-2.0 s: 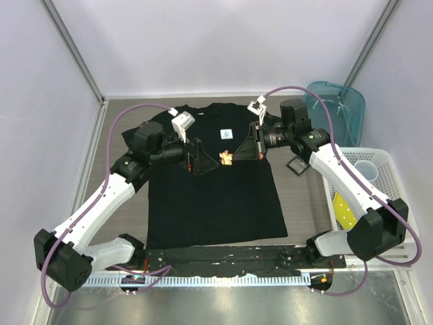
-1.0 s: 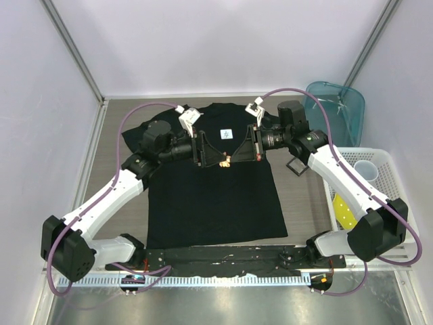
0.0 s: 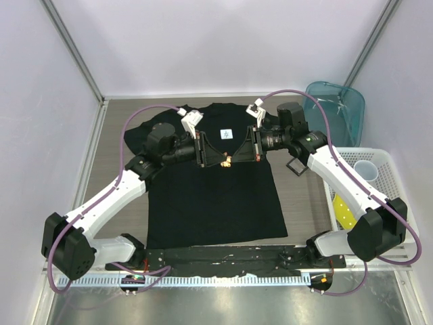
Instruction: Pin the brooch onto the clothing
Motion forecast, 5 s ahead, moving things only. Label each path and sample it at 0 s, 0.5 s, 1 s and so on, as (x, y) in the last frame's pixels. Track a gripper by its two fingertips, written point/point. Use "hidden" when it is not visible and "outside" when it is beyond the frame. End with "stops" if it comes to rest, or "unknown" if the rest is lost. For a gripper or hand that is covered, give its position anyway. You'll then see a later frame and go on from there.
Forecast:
gold brooch: (225, 161) (227, 161) (235, 158) (232, 163) (223, 167) (221, 172) (220, 171) (217, 167) (219, 165) (218, 170) (217, 174)
robot's left gripper: (223, 156)/(226, 157) (216, 157)/(224, 160) (201, 146)/(206, 159) (211, 157)/(213, 173) (216, 159)/(218, 173) (223, 168)/(223, 175) (221, 173)/(221, 173) (216, 169)/(216, 169) (218, 167)/(218, 167) (218, 169)/(218, 169) (211, 173)/(216, 179)
robot's right gripper: (232, 159)/(232, 159) (233, 160)/(233, 160) (242, 156)/(242, 156) (238, 156)/(238, 156) (230, 164)/(230, 164) (227, 168)/(227, 168) (226, 174)/(226, 161) (224, 183)/(227, 163) (219, 177)/(221, 167) (222, 171)/(222, 171) (223, 175)/(223, 175)

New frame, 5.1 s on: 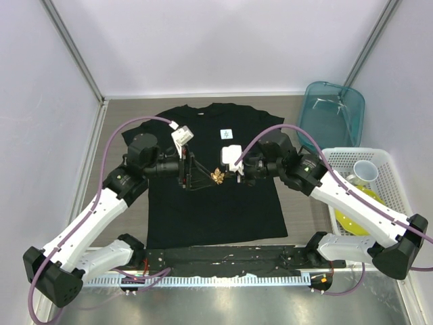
gold brooch: (217, 176) (217, 181) (216, 185) (216, 188) (216, 190) (216, 191) (216, 189) (214, 188) (203, 184) (176, 168) (160, 153)
robot's left gripper: (211, 174)/(215, 181) (213, 175)/(217, 181) (215, 174)/(219, 177) (216, 178)/(219, 178) (217, 181)/(219, 181) (216, 184)/(219, 185) (215, 183)/(217, 183) (215, 182)/(216, 182) (204, 180)/(204, 180) (177, 168)/(177, 168) (158, 147)/(158, 147)
robot's right gripper: (223, 176)/(223, 176) (223, 179)/(223, 179) (222, 181)/(222, 181) (222, 182)/(222, 182) (222, 185)/(222, 185) (221, 185)/(221, 185) (221, 183)/(221, 183) (221, 183)/(221, 183) (222, 191)/(222, 168) (226, 163)/(233, 142) (222, 153)/(231, 138)

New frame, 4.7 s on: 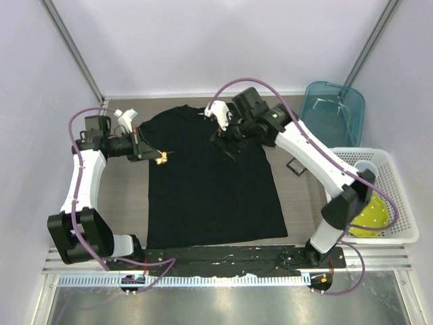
gold brooch: (162, 158) (158, 149) (162, 158) (164, 173) (164, 184) (165, 168) (171, 157) (177, 168) (179, 174) (178, 175) (175, 166)
black T-shirt: (211, 173) (211, 173) (211, 173) (212, 180) (213, 189) (213, 189) (213, 189) (213, 190) stops
robot's left gripper: (161, 155)/(162, 155) (158, 146)/(158, 146) (161, 155)/(162, 155) (164, 174)/(165, 174) (163, 184)/(164, 183) (164, 166)/(165, 166) (172, 151)/(172, 151) (178, 163)/(178, 162) (180, 175)/(180, 175) (177, 169)/(177, 168) (174, 162)/(175, 162)
robot's right gripper: (221, 156)/(230, 139) (225, 153)/(233, 142) (247, 159)/(251, 154) (256, 188)/(259, 184) (253, 192)/(258, 187) (217, 131)/(231, 127) (211, 81)/(219, 98) (233, 61)/(240, 83) (226, 108)/(242, 116) (211, 128)/(226, 118) (211, 158)/(218, 151)

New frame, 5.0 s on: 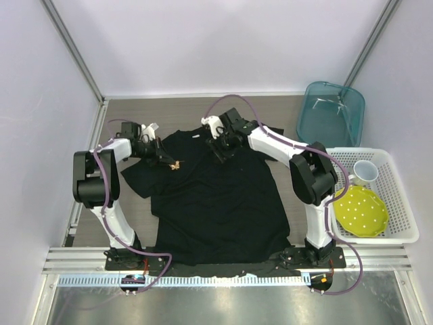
gold brooch: (175, 165) (173, 174) (174, 181) (165, 165) (155, 166) (155, 166) (156, 166) (157, 168) stops
robot's left gripper: (174, 163)/(174, 163) (173, 173)/(173, 173) (173, 178)/(173, 178) (164, 162)/(164, 162) (153, 163)/(153, 163) (153, 164)/(153, 164) (153, 165)/(153, 164) (156, 167)/(156, 167) stops
robot's right gripper: (215, 161)/(221, 155) (233, 181)/(237, 176) (234, 188)/(241, 179) (186, 143)/(198, 138) (181, 154)/(190, 153) (180, 159)/(190, 157) (185, 160)/(190, 159) (186, 159)/(186, 159) (181, 156)/(185, 154) (179, 151)/(188, 149) (186, 152)/(187, 152)

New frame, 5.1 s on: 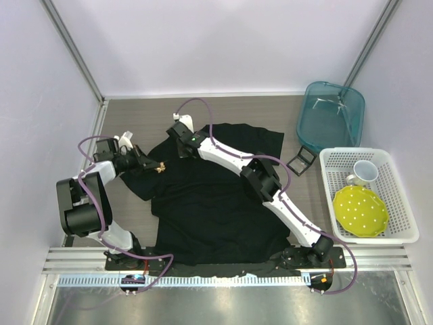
gold brooch: (160, 167) (165, 164) (170, 161) (170, 160) stops
robot's left gripper: (159, 165)/(160, 165) (166, 160)/(166, 159) (169, 158)/(169, 158) (169, 157)/(169, 157) (169, 155)/(169, 155) (169, 155)/(169, 155) (169, 155)/(169, 155) stops
robot's right gripper: (186, 152)/(186, 152) (183, 147)/(183, 147) (181, 144)/(181, 144) (181, 145)/(181, 145) (181, 147)/(181, 147) (181, 146)/(181, 146) (180, 147)/(180, 147) (180, 147)/(181, 147) (183, 145)/(186, 144) (180, 146)/(184, 146) (182, 151)/(184, 150)

